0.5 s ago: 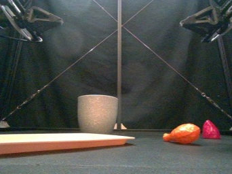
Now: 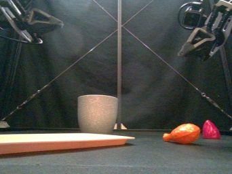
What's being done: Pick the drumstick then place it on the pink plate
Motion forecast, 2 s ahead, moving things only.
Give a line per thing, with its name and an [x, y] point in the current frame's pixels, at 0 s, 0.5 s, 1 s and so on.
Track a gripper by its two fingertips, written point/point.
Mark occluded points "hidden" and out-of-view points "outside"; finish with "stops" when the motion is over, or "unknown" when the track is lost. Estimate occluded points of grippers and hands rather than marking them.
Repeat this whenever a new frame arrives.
left gripper: [63, 24]/[62, 26] [62, 28]/[62, 29] [62, 30]/[61, 32] [61, 33]/[60, 35] [61, 35]/[60, 36]
right gripper: [179, 54]/[180, 55] [196, 70]/[200, 70] [184, 77]/[190, 81] [171, 85]/[181, 93] [164, 89]/[175, 99]

